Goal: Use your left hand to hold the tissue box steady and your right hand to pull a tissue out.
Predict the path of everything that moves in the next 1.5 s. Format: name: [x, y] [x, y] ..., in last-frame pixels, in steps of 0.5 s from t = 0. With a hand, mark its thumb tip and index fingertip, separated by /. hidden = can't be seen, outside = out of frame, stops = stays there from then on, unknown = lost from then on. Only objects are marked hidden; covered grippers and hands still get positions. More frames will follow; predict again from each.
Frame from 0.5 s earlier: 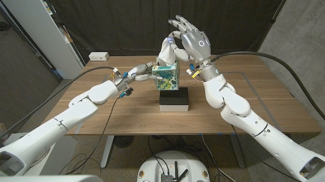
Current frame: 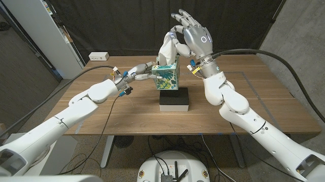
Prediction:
white tissue: [168, 50] [169, 47] [171, 44] [173, 42]
right robot hand: [171, 35]/[171, 32] [174, 30]/[173, 26] [178, 25]/[177, 21] [181, 22]/[180, 18]

